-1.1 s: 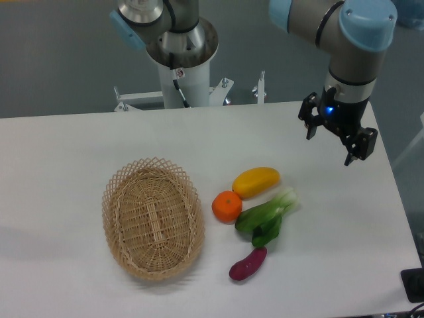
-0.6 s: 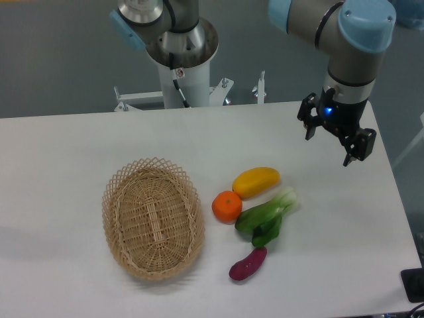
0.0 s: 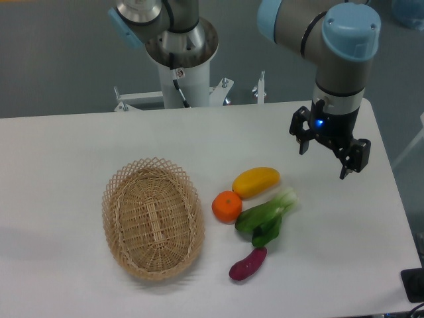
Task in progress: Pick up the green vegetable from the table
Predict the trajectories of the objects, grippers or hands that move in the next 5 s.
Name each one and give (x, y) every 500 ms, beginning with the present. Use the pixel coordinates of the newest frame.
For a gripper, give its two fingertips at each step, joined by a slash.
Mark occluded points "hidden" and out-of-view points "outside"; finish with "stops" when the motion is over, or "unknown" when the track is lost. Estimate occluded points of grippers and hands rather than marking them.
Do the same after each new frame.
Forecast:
green bok choy: (266, 217) (266, 217) (266, 217) (266, 217) (266, 217) (266, 217) (266, 217) (272, 216) (277, 216) (285, 214) (293, 211)
gripper: (340, 177)/(303, 154) (341, 179)/(302, 159) (333, 186)/(296, 164) (315, 195)/(281, 173) (303, 215)/(272, 193) (295, 221)/(266, 201) (286, 222)/(258, 202) (288, 226)/(260, 207) (284, 223)/(270, 214) (290, 222)/(276, 213) (306, 216)/(291, 207)

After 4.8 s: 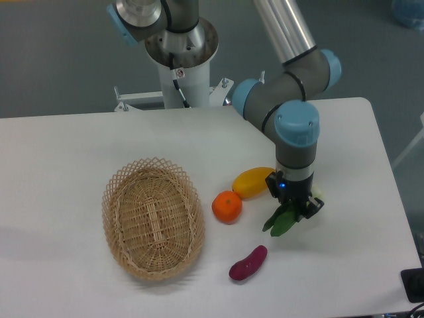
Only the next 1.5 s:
green bok choy: (292, 211) (294, 211) (274, 214) (263, 216)
gripper: (299, 219)/(285, 209) (308, 217)/(291, 208) (282, 220)/(262, 212) (272, 228)/(253, 219)

